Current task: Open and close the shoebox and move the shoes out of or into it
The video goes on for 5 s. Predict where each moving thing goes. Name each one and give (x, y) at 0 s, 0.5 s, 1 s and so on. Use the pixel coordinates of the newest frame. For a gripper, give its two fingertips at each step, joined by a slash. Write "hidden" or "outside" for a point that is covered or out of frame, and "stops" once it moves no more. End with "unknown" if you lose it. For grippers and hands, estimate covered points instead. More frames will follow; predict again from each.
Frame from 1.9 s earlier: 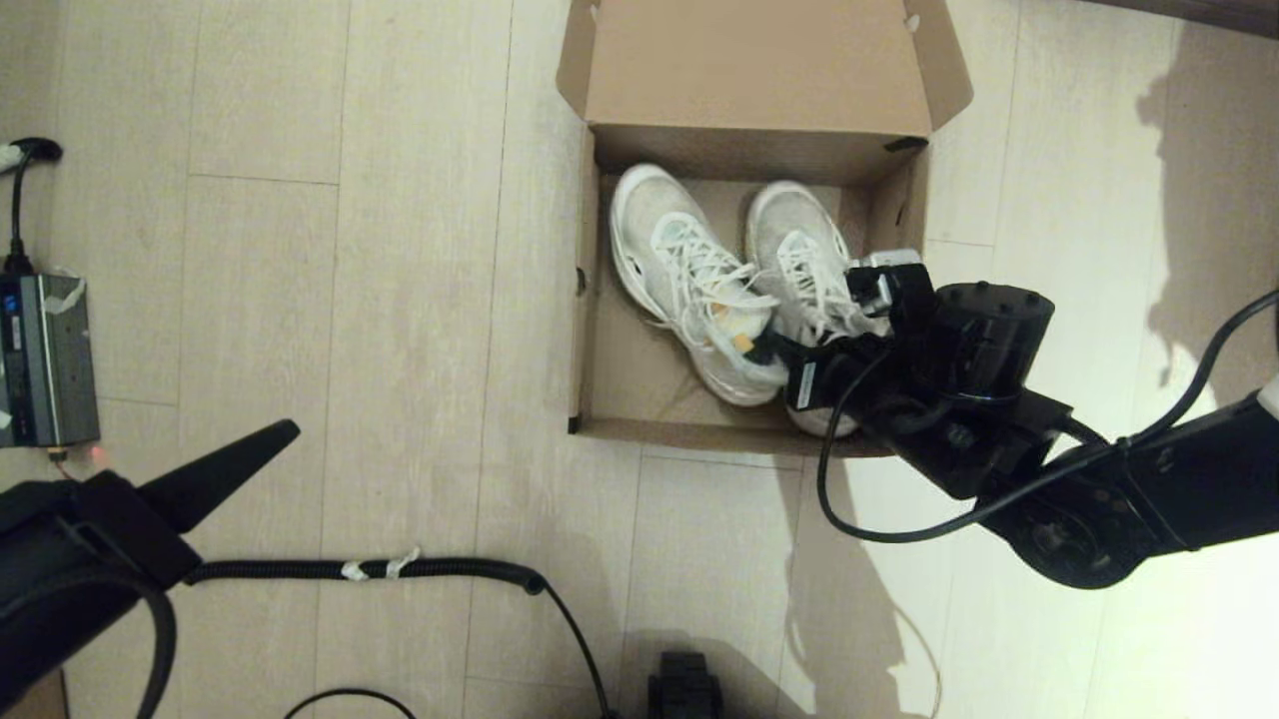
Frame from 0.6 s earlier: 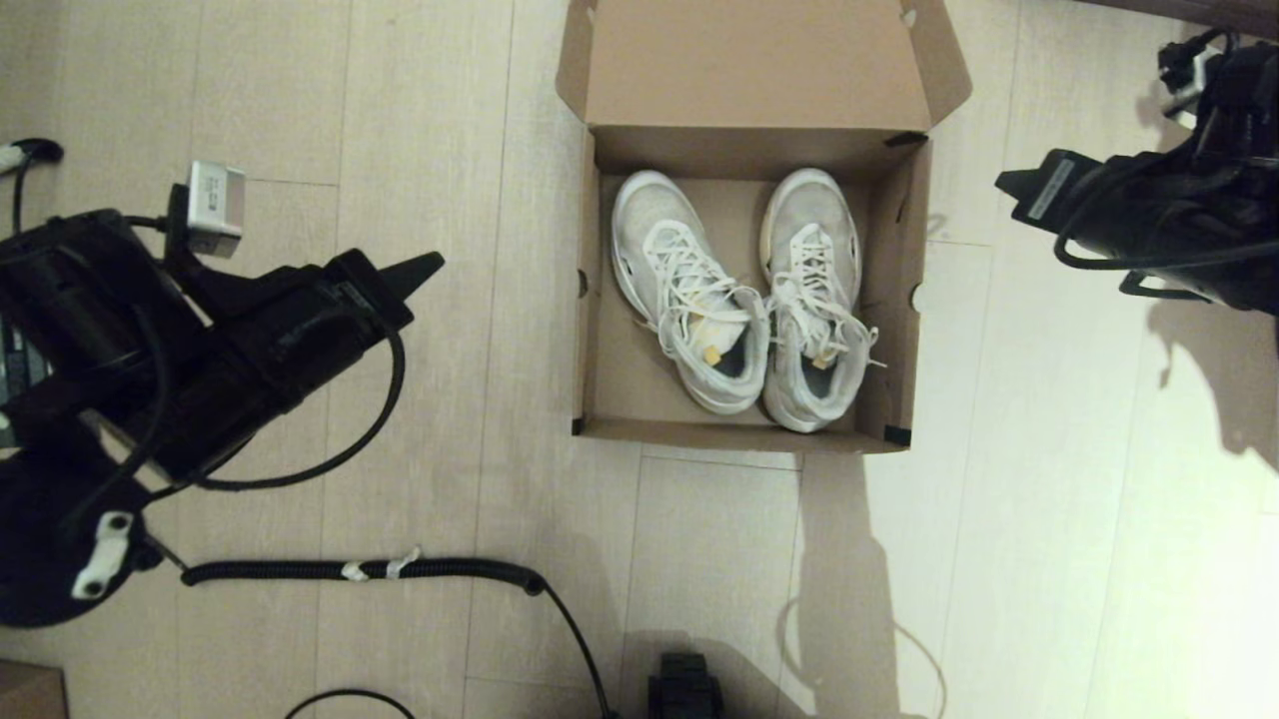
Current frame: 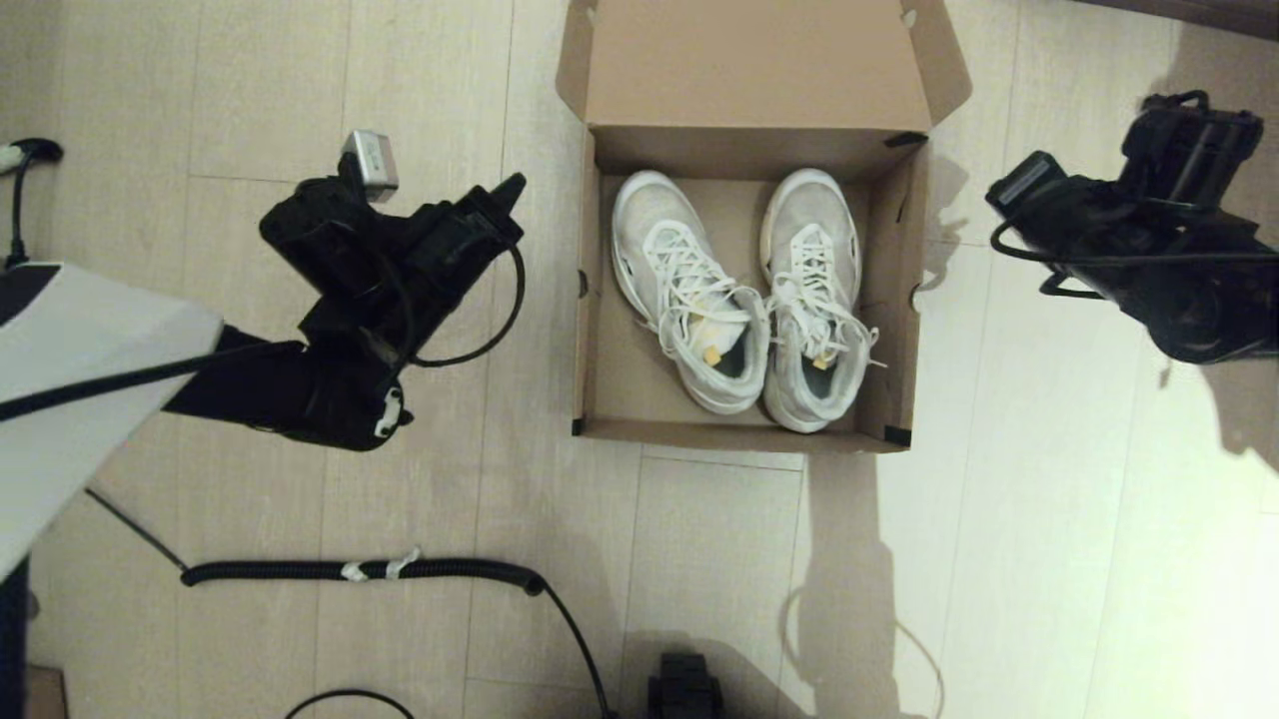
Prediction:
brown cardboard shoebox: (755, 212) (755, 212) (757, 212) (769, 217) (782, 224) (803, 236) (803, 236) (803, 236) (803, 236) (794, 241) (769, 256)
white sneaker: (690, 294) (690, 294) (691, 294) (701, 296) (710, 305) (725, 326) (725, 326) (725, 326) (725, 326) (716, 329) (687, 347)
white sneaker: (813, 300) (813, 300) (815, 300) (824, 304) (833, 316) (849, 342) (849, 342) (849, 342) (849, 342) (839, 348) (807, 377)
robot's left gripper: (516, 192)/(518, 191) (544, 139)/(545, 137) (581, 184)/(582, 183) (599, 192)/(600, 191) (612, 195)/(613, 194) (615, 287)/(616, 286) (567, 269)/(568, 268) (569, 229)/(570, 228) (568, 221)/(569, 220) (567, 220)/(568, 219) (535, 224)/(536, 223)
robot's right gripper: (992, 190)/(994, 192) (965, 176)/(964, 179) (962, 146)/(961, 149) (928, 153)/(927, 156) (945, 178)/(944, 180) (1016, 180)/(1014, 182) (1143, 161)/(1141, 164) (1034, 189)/(1033, 191) (967, 182)/(966, 184) (925, 186)/(924, 188) (896, 223)/(895, 225)

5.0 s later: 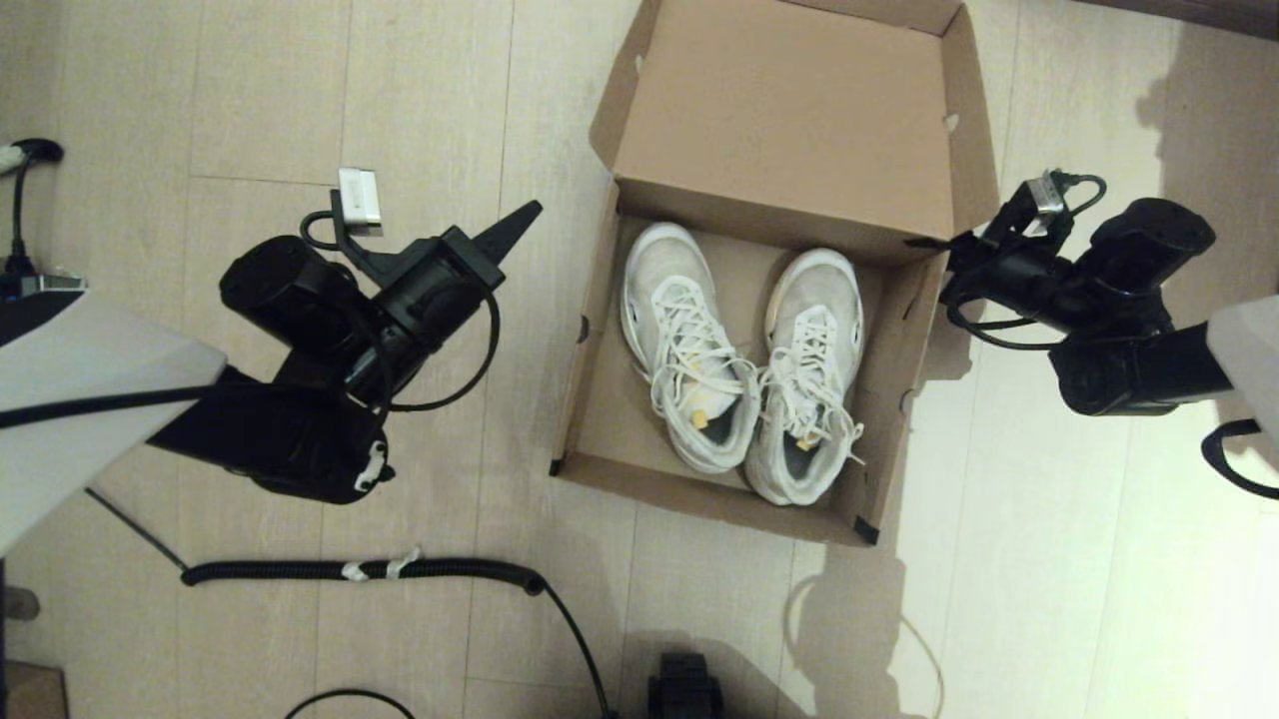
brown cardboard shoebox: (769, 256) (747, 276) (741, 290) (761, 295) (781, 300) (781, 303) (767, 305) stops
white sneaker: (687, 347) (660, 363) (653, 377) (675, 392) (698, 407) (704, 415) stops
white sneaker: (807, 377) (779, 399) (771, 415) (794, 424) (818, 434) stops
robot's left gripper: (535, 224)/(536, 223) (511, 220)/(512, 219) (541, 256)/(542, 255) (581, 370)/(583, 370) (603, 408)/(605, 408) (600, 419)/(602, 419) (522, 338)/(524, 338) (489, 200)/(490, 200) (520, 194)/(521, 193) (558, 211)/(559, 211) (571, 214)/(572, 213)
robot's right gripper: (896, 223)/(895, 225) (882, 275)/(882, 277) (945, 264)/(944, 266) (945, 267)/(945, 268) (964, 248)/(965, 249) (968, 214)/(970, 215) (1001, 208)/(1003, 210) (1041, 209)/(1043, 210) (961, 202)/(962, 203) (988, 148)/(988, 150) (966, 171)/(966, 173)

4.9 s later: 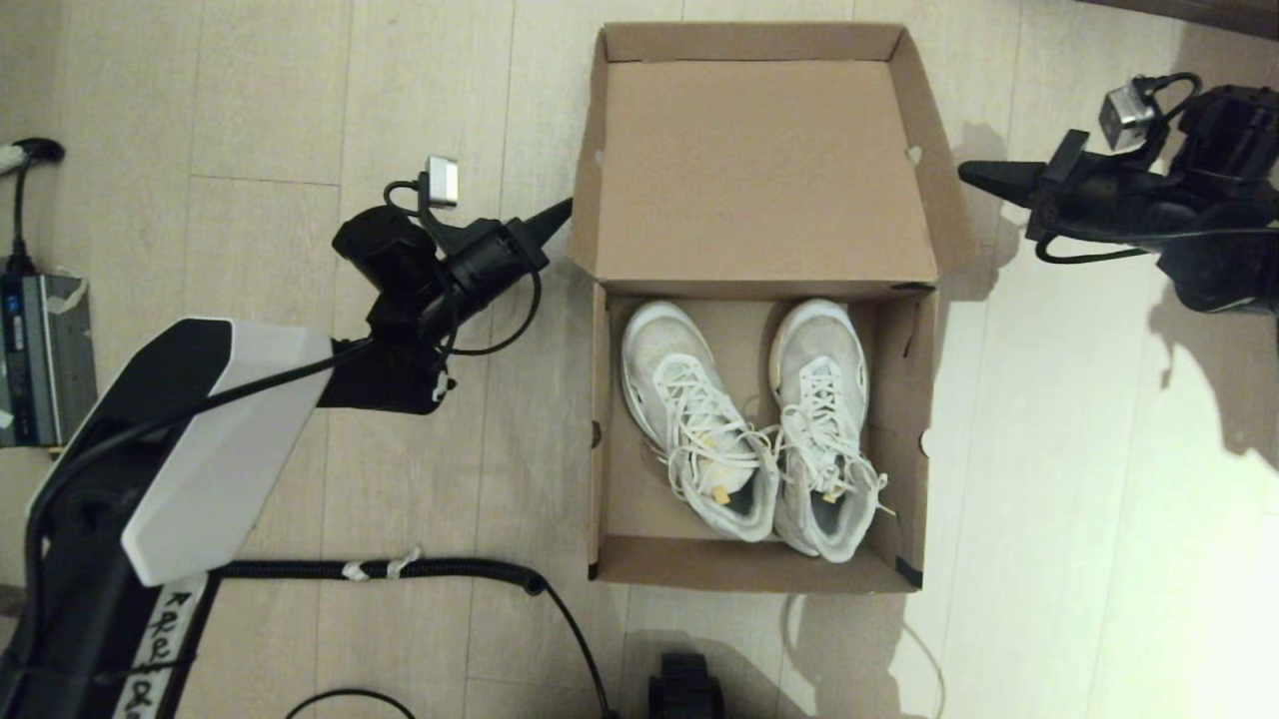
robot's left gripper: (570, 214)/(571, 214) (550, 264)/(552, 264) (435, 351)/(437, 351) (139, 576)/(143, 577) outside outside outside (21, 414)/(23, 412) (350, 147)/(350, 144) (479, 190)/(479, 187) (540, 189)/(540, 187)
robot's right gripper: (967, 168)/(967, 170) (952, 223)/(953, 225) (1128, 372)/(1132, 373) outside outside outside outside outside (1030, 216)/(1032, 218) (996, 232)/(997, 233) (936, 234)/(937, 235)

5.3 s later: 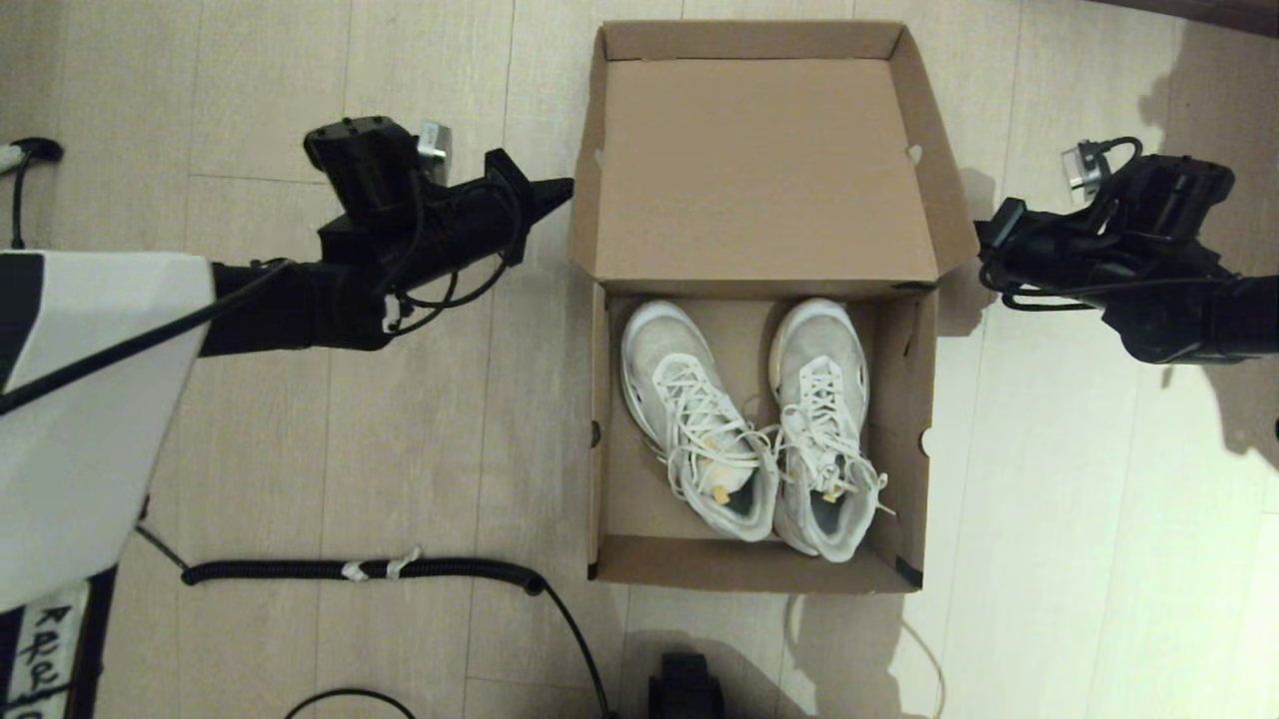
brown cardboard shoebox: (763, 306) (765, 304) (764, 294) (765, 274) (777, 256) (792, 243) (806, 236) (820, 230) (834, 224) (841, 328) (807, 386)
white sneaker: (697, 419) (699, 418) (698, 416) (693, 406) (693, 388) (700, 378) (703, 375) (703, 374) (703, 374) hidden hidden
white sneaker: (823, 429) (823, 429) (823, 428) (819, 416) (819, 400) (825, 387) (827, 383) (827, 383) (827, 383) (827, 383) hidden
robot's left gripper: (562, 195)/(563, 192) (591, 207)/(592, 205) (605, 217)/(605, 215) (604, 188)/(605, 186) (600, 138)/(600, 136) (620, 107)/(621, 104) (627, 66)/(627, 62) outside outside outside (430, 366)/(424, 361)
robot's right gripper: (934, 224)/(935, 225) (921, 199)/(921, 200) (902, 190)/(902, 192) (916, 158)/(916, 160) (945, 100)/(945, 102) (992, 31)/(991, 34) (1060, 11)/(1058, 15) (1126, 25)/(1124, 29) (1230, 48)/(1226, 53) outside outside

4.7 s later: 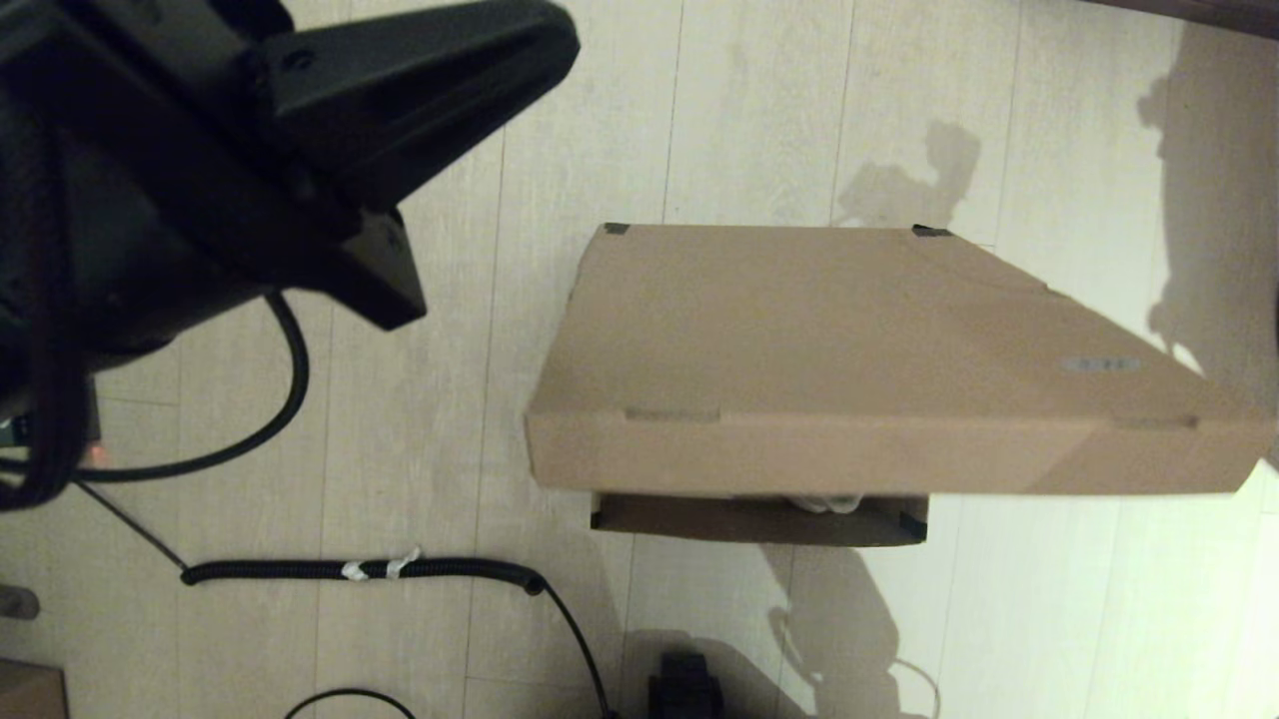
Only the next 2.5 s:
brown cardboard shoebox: (843, 383) (776, 389) stops
robot's left gripper: (569, 77)/(567, 67) (324, 471)/(316, 468) (352, 488)/(353, 489) (157, 693)/(161, 693) outside outside
robot's right gripper: outside outside (1205, 432)/(1209, 432) outside outside outside

